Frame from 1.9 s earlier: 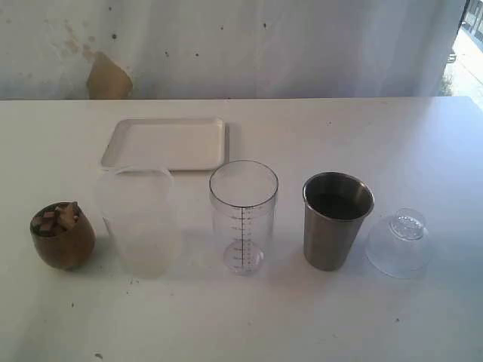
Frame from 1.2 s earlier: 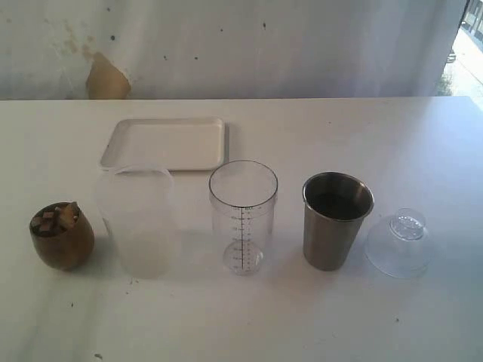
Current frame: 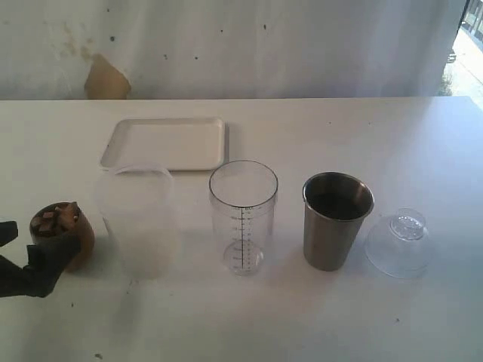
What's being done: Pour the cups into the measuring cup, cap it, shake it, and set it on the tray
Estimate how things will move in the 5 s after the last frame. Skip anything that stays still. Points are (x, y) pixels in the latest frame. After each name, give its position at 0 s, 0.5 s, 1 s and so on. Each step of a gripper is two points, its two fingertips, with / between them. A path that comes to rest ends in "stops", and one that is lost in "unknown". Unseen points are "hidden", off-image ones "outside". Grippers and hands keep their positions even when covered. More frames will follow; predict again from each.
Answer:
wooden cup: (63, 235) (63, 235) (63, 235) (66, 228) (63, 182) (103, 71) (182, 92) (233, 110) (237, 114) (238, 116) (241, 121)
brown solid pieces: (57, 219) (57, 218) (57, 218) (60, 212) (57, 163) (97, 50) (182, 80) (236, 110) (242, 123) (240, 133) (241, 166)
robot's left gripper: (32, 229)/(90, 244) (58, 240)/(110, 256) (63, 223)/(115, 238) (73, 218)/(120, 231) (57, 178)/(98, 187) (129, 50)/(172, 70) (229, 73)/(258, 114) (262, 82)/(273, 140) (267, 77)/(269, 138) (272, 73)/(262, 131) (283, 80)/(263, 129)

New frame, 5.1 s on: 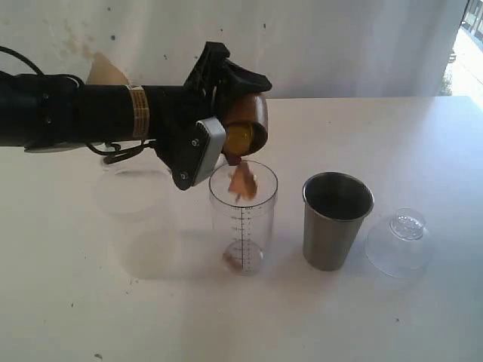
wooden cup: (241, 122) (244, 120) (234, 73) (208, 20) (157, 64) (105, 109) (65, 146) (70, 156) (75, 166) stops
brown solid pieces: (241, 173) (241, 227) (242, 249) stops
robot's left gripper: (282, 80)/(261, 128) (289, 82)/(264, 123) (295, 84)/(269, 121) outside (55, 83)/(101, 82) (71, 149)/(112, 144) (61, 147)/(114, 142) (44, 123)/(106, 123) (19, 54)/(92, 77) outside/(46, 17) outside

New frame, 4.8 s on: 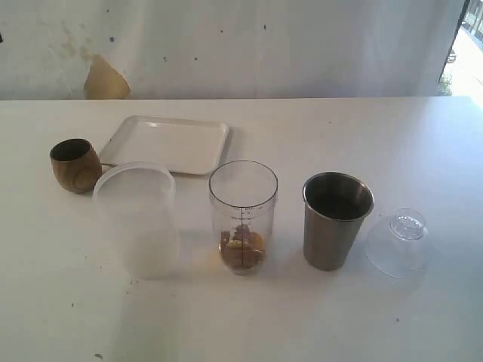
robot's right gripper: outside outside outside outside outside outside outside outside (414, 201)/outside (344, 237)/(410, 207) (309, 245)/(362, 211)

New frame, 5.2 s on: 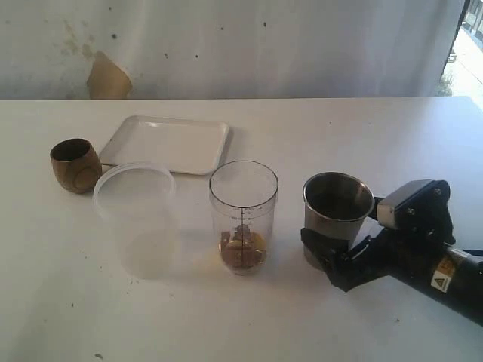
steel cup: (336, 219) (336, 219) (336, 219) (338, 203) (333, 159) (317, 107) (303, 95) (290, 109) (281, 118) stops
robot's right gripper: (303, 235)/(354, 203) (297, 234)/(345, 204) (297, 232)/(344, 203) (296, 231)/(330, 207) (303, 161)/(343, 135) (291, 102)/(331, 69) (264, 129)/(297, 90) (262, 145)/(288, 99) (262, 147)/(282, 94) (264, 148)/(279, 92) (266, 139)/(277, 82)

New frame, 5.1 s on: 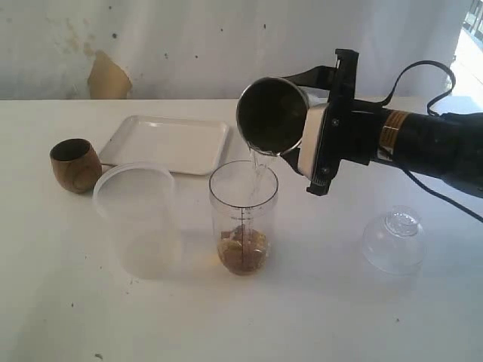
brown solid pieces: (242, 250) (243, 244) (243, 241) (244, 238) stops
steel cup: (279, 117) (280, 105) (281, 99) (284, 94) (279, 108) (270, 128) stops
robot's right gripper: (266, 139)/(277, 82) (268, 124)/(276, 65) (270, 121)/(277, 62) (268, 93)/(305, 61) (250, 122)/(281, 109) (246, 135)/(276, 121) (241, 131)/(280, 113) (238, 109)/(277, 87) (267, 59)/(318, 42) (281, 33)/(333, 48) (344, 52)/(391, 59)

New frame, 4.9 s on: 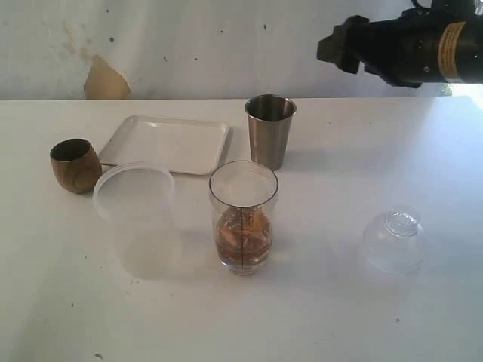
clear domed lid: (395, 241) (395, 241) (395, 241) (395, 241) (395, 241) (384, 220) (373, 199) (368, 198) (363, 198) (366, 197) (374, 195)
robot's right gripper: (319, 51)/(362, 63) (442, 57)/outside (392, 142)/(441, 145) (385, 219)/(432, 222) (387, 232)/(422, 234) (409, 213)/(409, 213) (378, 174)/(430, 175) (364, 180)/(406, 179) (353, 181)/(386, 178) (354, 182)/(381, 178) (363, 182)/(390, 177)

